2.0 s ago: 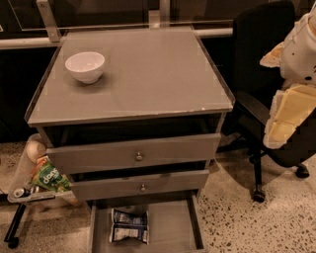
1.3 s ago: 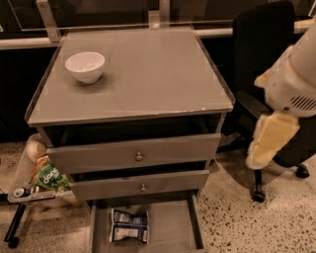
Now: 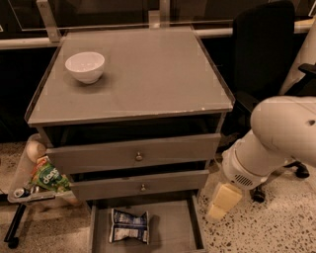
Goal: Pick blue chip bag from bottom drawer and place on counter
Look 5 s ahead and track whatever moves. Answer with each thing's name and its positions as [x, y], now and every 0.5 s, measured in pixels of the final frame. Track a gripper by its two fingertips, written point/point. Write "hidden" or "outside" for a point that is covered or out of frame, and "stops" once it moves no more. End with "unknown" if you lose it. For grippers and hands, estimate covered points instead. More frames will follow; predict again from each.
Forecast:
robot gripper with yellow fingers: [211, 218]/[222, 156] [203, 224]/[213, 165] [194, 230]/[204, 173] [185, 236]/[195, 182] [175, 240]/[185, 188] [166, 244]/[176, 194] [157, 246]/[169, 199] [156, 245]/[168, 202] [152, 245]/[164, 203] [146, 244]/[158, 204] [140, 244]/[152, 205]

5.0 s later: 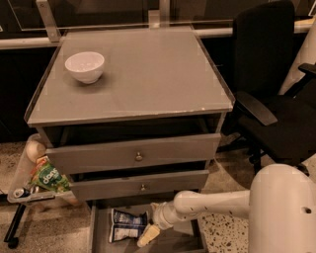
robot gripper with yellow fingers: [140, 244]/[152, 205] [137, 246]/[148, 207] [133, 245]/[143, 207] [130, 246]/[140, 208] [128, 244]/[138, 207] [128, 244]/[138, 207] [127, 246]/[137, 210] [127, 239]/[135, 214] [127, 235]/[134, 217] [127, 232]/[134, 216] [129, 230]/[136, 214]

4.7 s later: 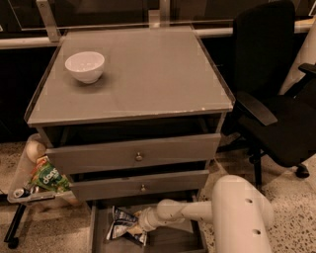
blue chip bag: [128, 226] [131, 224] [131, 228] [133, 234] [140, 237] [147, 244] [149, 243] [153, 240] [154, 237] [155, 234] [155, 226]
robot gripper with yellow fingers: [127, 231]/[134, 215] [130, 230]/[137, 214] [131, 233]/[138, 217] [133, 239]/[140, 223] [140, 243]/[148, 227] [147, 251]/[155, 234] [149, 251]/[158, 233] [153, 249]/[161, 231] [155, 246]/[163, 227] [156, 243]/[164, 223] [155, 235]/[164, 215]

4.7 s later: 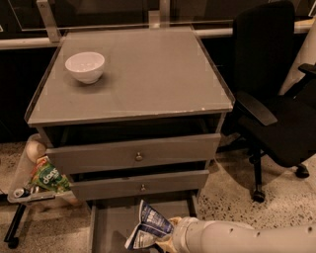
blue chip bag: [156, 233] [154, 222] [153, 212] [153, 198] [153, 179] [153, 160] [157, 140] [164, 116] [169, 87] [168, 65] [158, 61]
robot gripper with yellow fingers: [156, 242]/[164, 222] [155, 231]/[163, 211] [154, 221]/[163, 199] [154, 207]/[162, 185] [154, 189]/[162, 166] [154, 171]/[163, 147] [158, 151]/[167, 127] [165, 126]/[175, 102] [169, 98]/[180, 73] [167, 75]/[178, 50] [158, 69]/[169, 46]

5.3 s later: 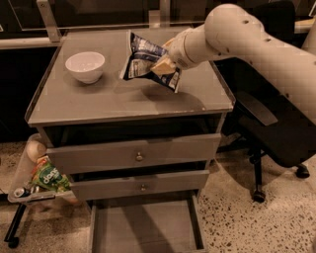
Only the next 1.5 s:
blue chip bag: [151, 62] [149, 65] [146, 68] [145, 70]
robot gripper with yellow fingers: [151, 69]/[162, 47] [149, 72]/[159, 50] [146, 75]/[157, 53] [145, 77]/[155, 55]

